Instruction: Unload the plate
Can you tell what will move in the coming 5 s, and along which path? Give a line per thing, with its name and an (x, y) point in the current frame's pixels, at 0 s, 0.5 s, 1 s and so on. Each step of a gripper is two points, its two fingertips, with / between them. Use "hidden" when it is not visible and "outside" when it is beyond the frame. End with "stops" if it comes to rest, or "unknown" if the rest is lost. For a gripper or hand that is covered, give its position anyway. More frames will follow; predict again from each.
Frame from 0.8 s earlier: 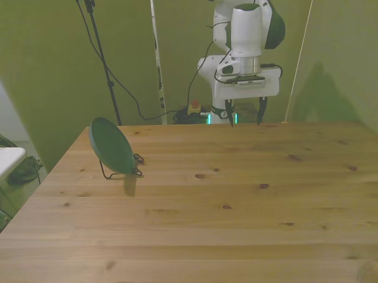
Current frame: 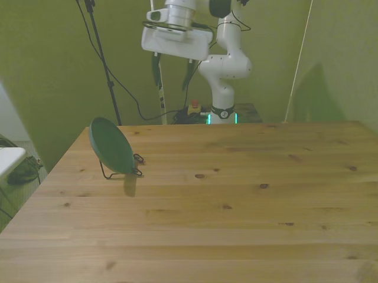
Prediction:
green plate: (112, 146) (112, 146) (112, 146) (112, 146) (112, 146) (112, 146) (112, 146) (111, 146) (108, 148) (107, 141) (124, 148)
gripper: (164, 85)/(189, 90) (115, 93)/(139, 101) (96, 85)/(120, 94) (73, 98)/(95, 106) (76, 114)/(100, 121) (79, 122)/(102, 129) (82, 125)/(101, 131) (87, 128)/(96, 130) (91, 130)/(92, 130) (88, 123)/(88, 123) (99, 118)/(99, 118)

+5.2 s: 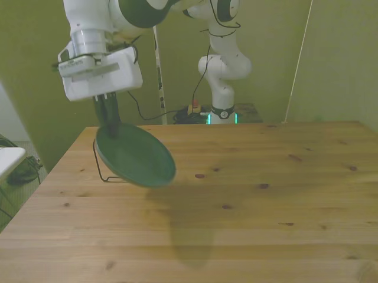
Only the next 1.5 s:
green plate: (135, 155) (173, 201) (165, 207) (164, 211)
gripper: (116, 140)/(116, 140) (146, 185)/(146, 185) (140, 196)/(140, 196) (132, 192)/(133, 192)

